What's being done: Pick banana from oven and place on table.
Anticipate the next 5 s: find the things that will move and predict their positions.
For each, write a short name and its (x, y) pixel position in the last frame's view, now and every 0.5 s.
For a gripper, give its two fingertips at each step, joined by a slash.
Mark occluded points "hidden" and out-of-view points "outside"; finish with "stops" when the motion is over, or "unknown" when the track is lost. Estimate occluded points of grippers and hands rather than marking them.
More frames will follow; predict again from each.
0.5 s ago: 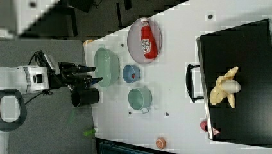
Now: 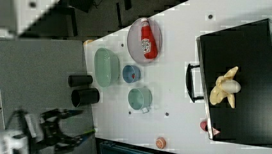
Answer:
peeled toy banana: (224, 88) (224, 88) (224, 88) (224, 88) (225, 87) (219, 87) (193, 86) (135, 93) (128, 92) (126, 89) (141, 90)
black robot gripper: (83, 111)/(93, 132) (130, 115)/(137, 136) (178, 119)/(182, 140) (208, 107)/(210, 130) (215, 95)/(217, 110) (215, 87)/(217, 94) (185, 87)/(192, 95) (125, 93)/(135, 102) (119, 92)/(128, 99) (118, 89)/(126, 96) (135, 89)/(142, 95)

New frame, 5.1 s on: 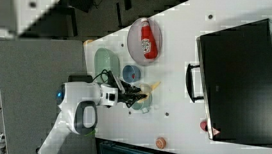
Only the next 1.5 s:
peeled toy banana: (146, 91) (156, 90) (165, 89) (174, 89)
black robot gripper: (141, 90)/(147, 96) (119, 86)/(126, 99) (97, 83)/(105, 102) (78, 80)/(87, 105)

